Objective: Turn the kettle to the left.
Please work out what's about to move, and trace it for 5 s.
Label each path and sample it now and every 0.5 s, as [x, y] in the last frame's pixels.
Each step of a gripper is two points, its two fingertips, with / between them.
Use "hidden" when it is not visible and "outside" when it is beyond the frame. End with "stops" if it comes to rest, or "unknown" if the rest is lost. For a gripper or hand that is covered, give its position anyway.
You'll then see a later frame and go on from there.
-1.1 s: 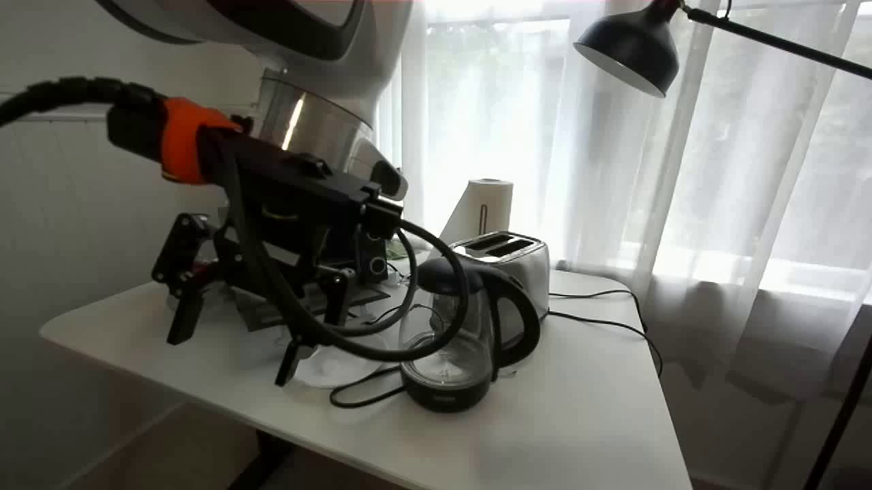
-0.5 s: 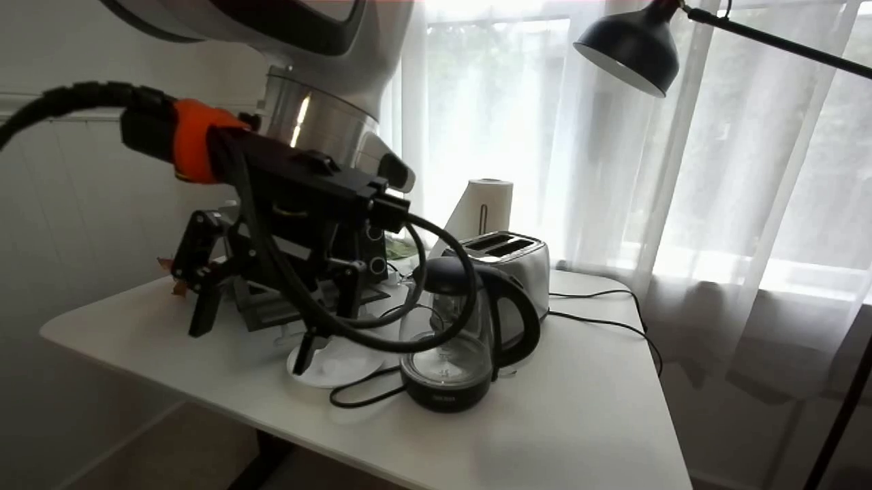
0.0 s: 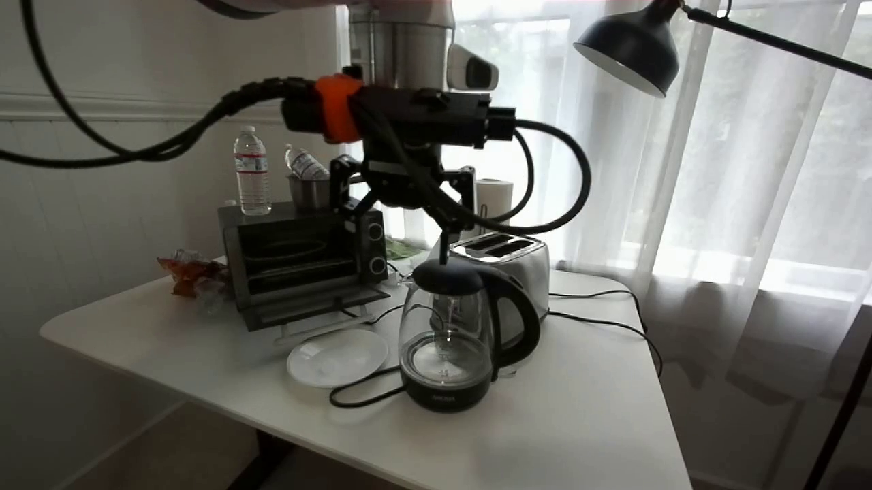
gripper: [441, 264]/[366, 255] [506, 232]/[441, 233] [516, 238]/[490, 238] [501, 249]/[500, 248] [497, 259]/[497, 259] [496, 266]/[495, 266] [501, 278]/[500, 278] [504, 302]/[503, 302] [467, 316]/[466, 316] [436, 309]/[435, 309] [416, 308]/[415, 308]

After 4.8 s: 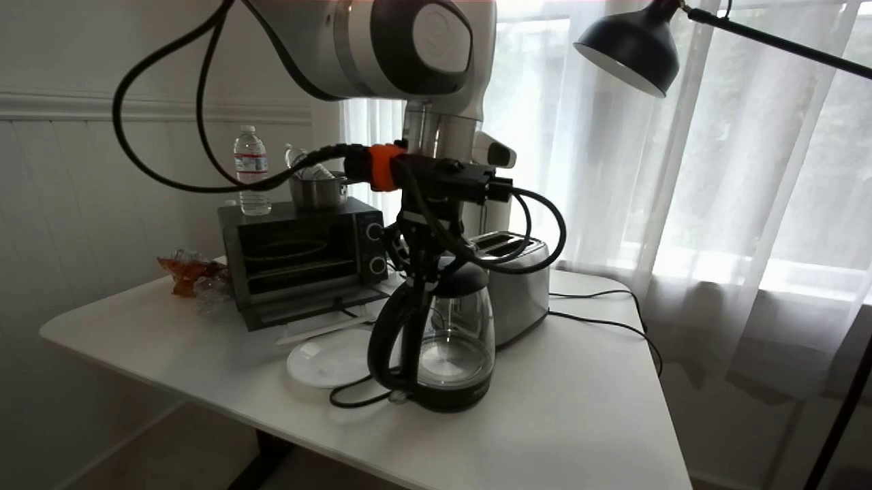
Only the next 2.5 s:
gripper: [422, 307]/[422, 307] [408, 307]/[408, 307] [401, 298]/[400, 297] [398, 297]/[398, 297] [384, 299]/[375, 295] [384, 235]/[341, 226]

